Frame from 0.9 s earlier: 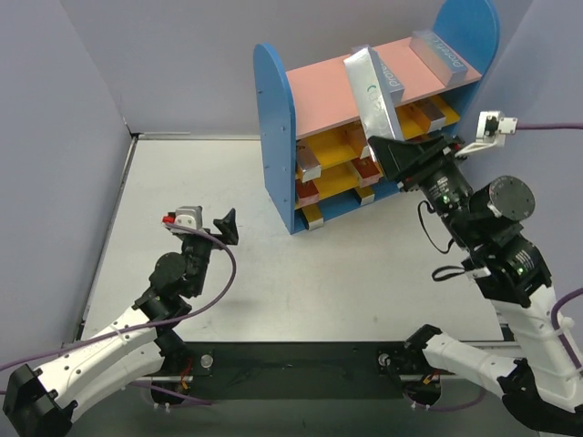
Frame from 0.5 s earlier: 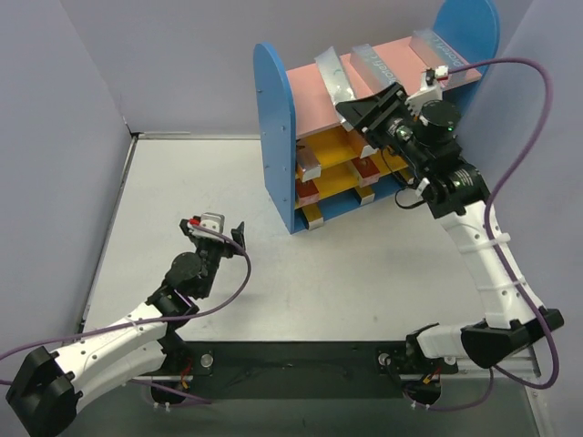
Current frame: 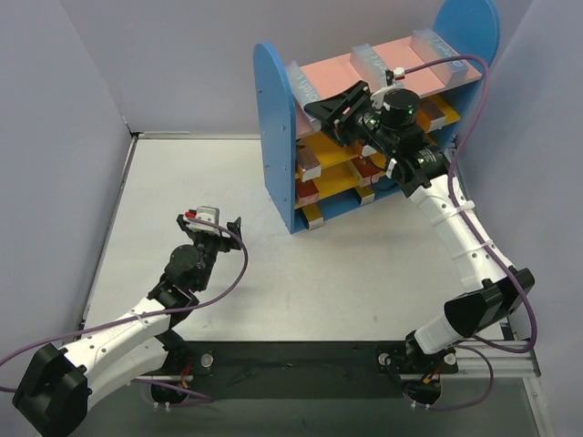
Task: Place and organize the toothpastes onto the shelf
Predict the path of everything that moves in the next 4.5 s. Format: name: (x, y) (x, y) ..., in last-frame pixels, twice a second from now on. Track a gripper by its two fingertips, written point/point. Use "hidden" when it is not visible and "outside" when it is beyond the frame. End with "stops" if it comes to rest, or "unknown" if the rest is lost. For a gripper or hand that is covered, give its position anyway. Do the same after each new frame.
silver-blue toothpaste box: (304, 95) (300, 102) (303, 106) (304, 107) (303, 107) stops
robot's left gripper: (208, 212)/(239, 217) (211, 213)/(242, 218) (212, 213)/(243, 218) (211, 213)/(243, 218) (212, 213)/(243, 218) (211, 213)/(242, 217) (211, 212)/(242, 217) (206, 212)/(238, 216) (172, 201)/(210, 203) (129, 221)/(170, 213)
robot's right gripper: (305, 110)/(309, 119) (295, 107)/(306, 124) (297, 116)/(317, 131) (300, 123)/(325, 130) (300, 129)/(327, 126) (301, 129)/(316, 125) (299, 125)/(313, 120) (305, 134)/(336, 125) (412, 174)/(455, 178) (459, 252)/(499, 265)

